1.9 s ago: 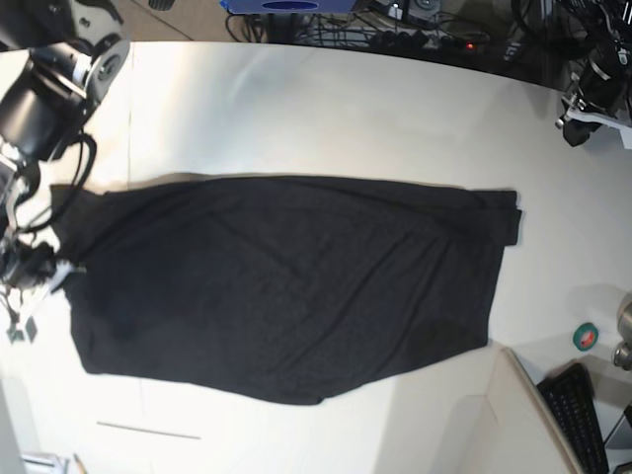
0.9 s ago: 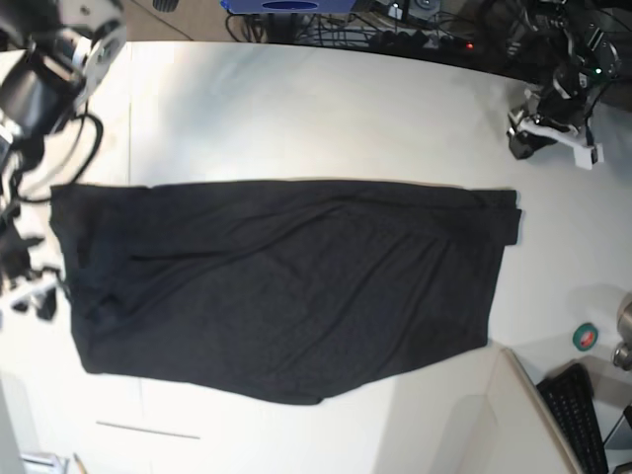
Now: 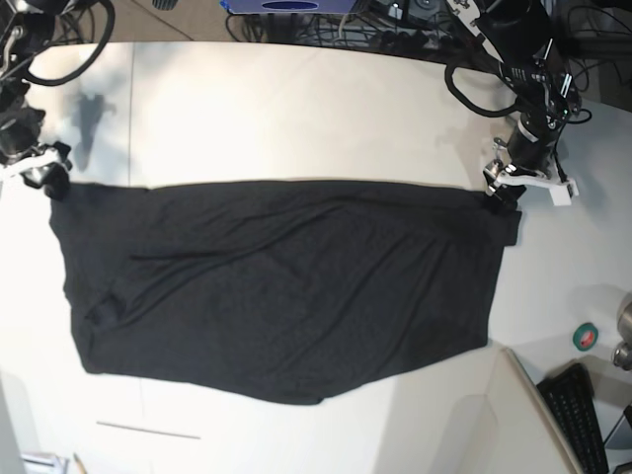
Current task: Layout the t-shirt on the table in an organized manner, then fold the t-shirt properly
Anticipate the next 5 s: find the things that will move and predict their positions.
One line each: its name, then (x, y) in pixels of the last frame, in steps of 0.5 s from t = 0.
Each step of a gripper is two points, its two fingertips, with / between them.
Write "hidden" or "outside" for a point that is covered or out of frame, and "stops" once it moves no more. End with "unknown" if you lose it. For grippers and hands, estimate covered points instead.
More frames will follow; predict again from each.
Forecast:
black t-shirt: (275, 280) (275, 280) (277, 276) (294, 294) (279, 329) (272, 413) (261, 421) (262, 369) (271, 277) (277, 228) (278, 224)
robot's left gripper: (505, 198)/(493, 210) (504, 196)/(503, 197) (511, 187)/(510, 188) (543, 223)/(542, 224) (543, 359)/(542, 359) outside outside (491, 297)/(489, 297) (513, 181)/(512, 181) (527, 154)/(526, 155) (599, 155)/(565, 168)
robot's right gripper: (55, 203)/(37, 192) (61, 183)/(49, 165) (71, 199)/(67, 192) (30, 271)/(30, 270) (18, 370)/(18, 370) outside outside (6, 249)/(5, 248) (35, 146)/(34, 146) (45, 113)/(44, 113) (26, 155)/(5, 146)

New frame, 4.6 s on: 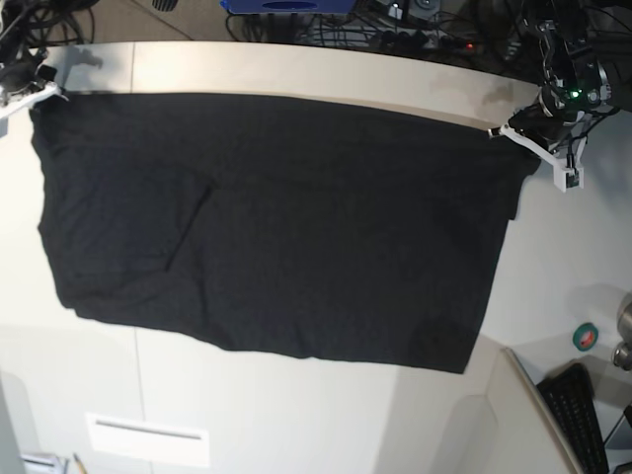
robot's left gripper: (528, 154)/(526, 154) (606, 171)/(574, 187) (583, 181)/(583, 181) (582, 182)/(582, 182) (598, 173)/(598, 173) (590, 162)/(590, 162) stops
robot's right gripper: (45, 113)/(44, 112) (18, 199)/outside (45, 290)/(26, 280) (42, 261)/(32, 255) (35, 268)/(34, 267) (58, 276)/(34, 264) (57, 278)/(56, 278) (65, 249)/(64, 249) (44, 271)/(24, 255) (40, 259)/(39, 259) (63, 245)/(62, 244)

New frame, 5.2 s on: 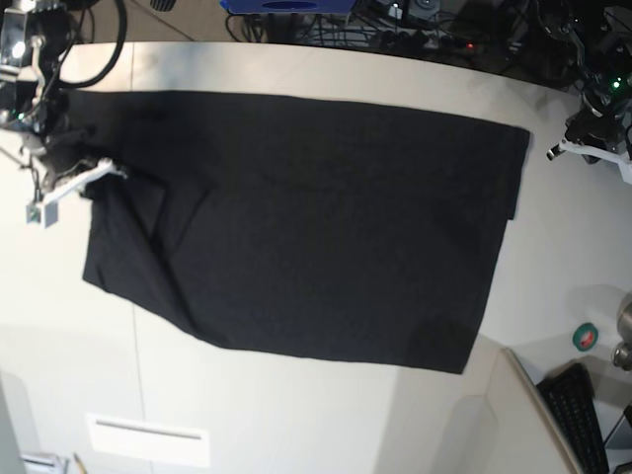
black t-shirt: (291, 222) (293, 221) (293, 221) (293, 221) (293, 222) (286, 225) (282, 227) (280, 227) (280, 227) (279, 226) (272, 211)
robot's left gripper: (588, 160)/(588, 160) (588, 160)/(588, 160) (589, 155)/(589, 155) (589, 155)/(589, 155) (589, 155)/(589, 155) (587, 155)/(587, 155) (572, 177)/(572, 177) (564, 252)/(533, 271) (509, 269)/(476, 282) (492, 272)/(491, 272) (524, 237)/(524, 238)
robot's right gripper: (93, 205)/(92, 205) (100, 247)/(83, 241) (79, 286)/(66, 274) (96, 284)/(83, 274) (84, 287)/(84, 286) (67, 342)/(66, 341) (52, 369)/(52, 369) (57, 370)/(57, 370) (55, 365)/(55, 365) (54, 353)/(54, 352) (53, 353)/(53, 353)

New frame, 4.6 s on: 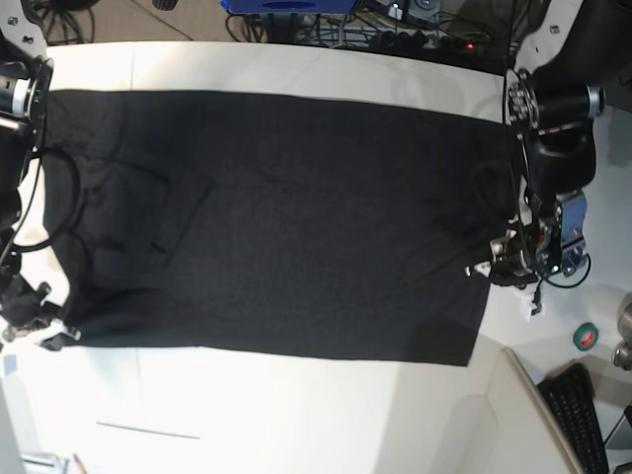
black t-shirt: (279, 226) (270, 207) (263, 192) stops
robot's left gripper: (491, 267)/(490, 268) (516, 220)/(516, 221) (510, 137)/(502, 138) (575, 203)/(532, 213) (521, 247)/(485, 261) (509, 253)/(473, 265) (485, 266)/(485, 266) (494, 325)/(493, 325) (512, 234)/(472, 242) (510, 246)/(470, 256) (480, 254)/(479, 255)
robot's right gripper: (54, 351)/(54, 351) (55, 356)/(54, 356) (55, 340)/(55, 340) (58, 322)/(58, 322) (58, 329)/(57, 329) (58, 329)/(57, 329) (58, 327)/(58, 326) (54, 356)/(54, 356) stops

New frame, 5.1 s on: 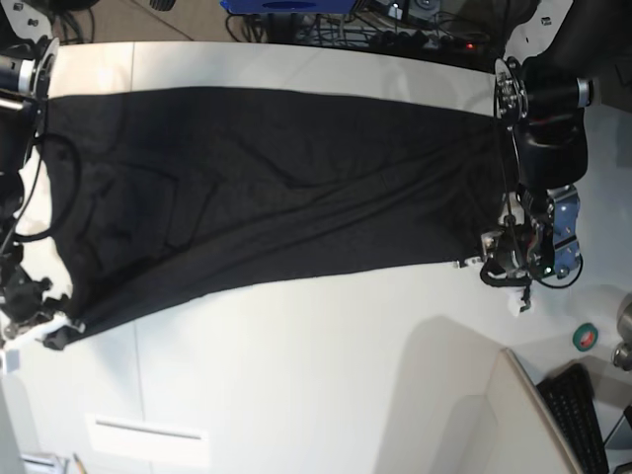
black t-shirt: (262, 193) (279, 229) (276, 227) (276, 210) (275, 192) (275, 177) (277, 173) (279, 170) (279, 166) stops
robot's left gripper: (480, 259)/(479, 259) (483, 382)/(481, 382) (472, 369)/(471, 370) (501, 330)/(500, 330) (507, 269)/(506, 269) (517, 228)/(515, 228) (524, 200)/(522, 200) (537, 201)/(536, 201) (530, 162)/(529, 162) (531, 163)/(529, 163) (553, 168)/(529, 169)
robot's right gripper: (57, 352)/(57, 352) (68, 377)/(68, 376) (57, 368)/(57, 367) (50, 336)/(50, 336) (31, 285)/(31, 285) (32, 223)/(32, 222) (48, 171)/(48, 171) (46, 167)/(46, 167) (62, 144)/(62, 144) (73, 134)/(73, 134) (81, 125)/(71, 124)

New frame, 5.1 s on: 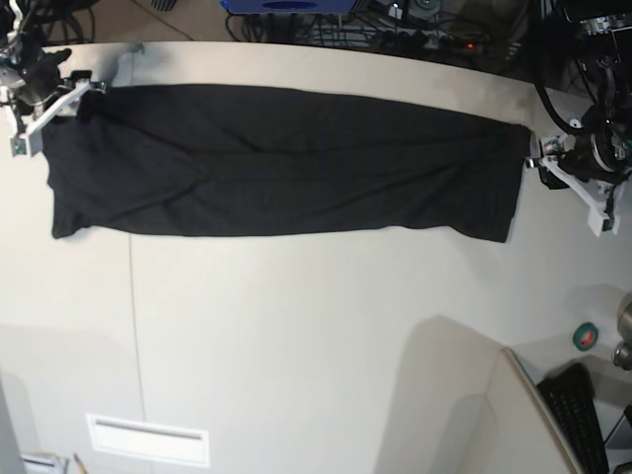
black t-shirt: (279, 163) (279, 163) (279, 164) (278, 166) (278, 166) (278, 166) (278, 166) (278, 166) (296, 165) (314, 165) (300, 165)
robot's left gripper: (567, 175)/(538, 177) (510, 183)/(510, 183) (504, 178)/(504, 178) (506, 180)/(506, 180) (510, 177)/(510, 177) (534, 193)/(534, 193) (544, 179)/(511, 192) (508, 177)/(506, 178) (576, 206)/(574, 207) (478, 184)/(476, 184) (391, 203)/(388, 203)
robot's right gripper: (82, 129)/(61, 126) (57, 242)/(57, 242) (74, 235)/(73, 235) (41, 229)/(40, 229) (44, 240)/(43, 240) (35, 252)/(35, 252) (57, 214)/(57, 214) (55, 205)/(55, 205) (55, 206)/(55, 206) (62, 209)/(61, 209) (61, 205)/(61, 205)

